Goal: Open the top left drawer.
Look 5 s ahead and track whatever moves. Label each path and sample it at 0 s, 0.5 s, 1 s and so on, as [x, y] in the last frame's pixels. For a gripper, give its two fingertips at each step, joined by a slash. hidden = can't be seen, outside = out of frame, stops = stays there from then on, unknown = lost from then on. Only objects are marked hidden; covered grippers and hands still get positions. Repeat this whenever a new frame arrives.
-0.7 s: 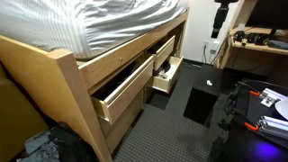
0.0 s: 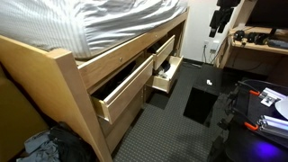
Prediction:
gripper: [218, 33]/[211, 37] [212, 40]/[201, 42] [195, 39]/[182, 38] [181, 49]/[168, 45] [174, 57]/[162, 52] [168, 65]/[157, 58] [164, 65]/[153, 59] [152, 63]/[143, 56] [150, 67]/[141, 60] [147, 72]/[138, 66] [147, 74]/[138, 68]

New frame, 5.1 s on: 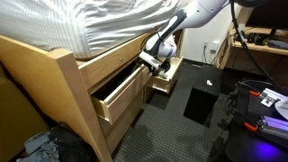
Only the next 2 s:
large wooden drawer: [122, 89] [124, 90] [130, 92] [133, 93] [136, 94]
gripper: [147, 74]/[138, 68] [149, 79]/[139, 74] [161, 79]/[149, 77] [174, 61]/[161, 65] [175, 56]/[163, 60]

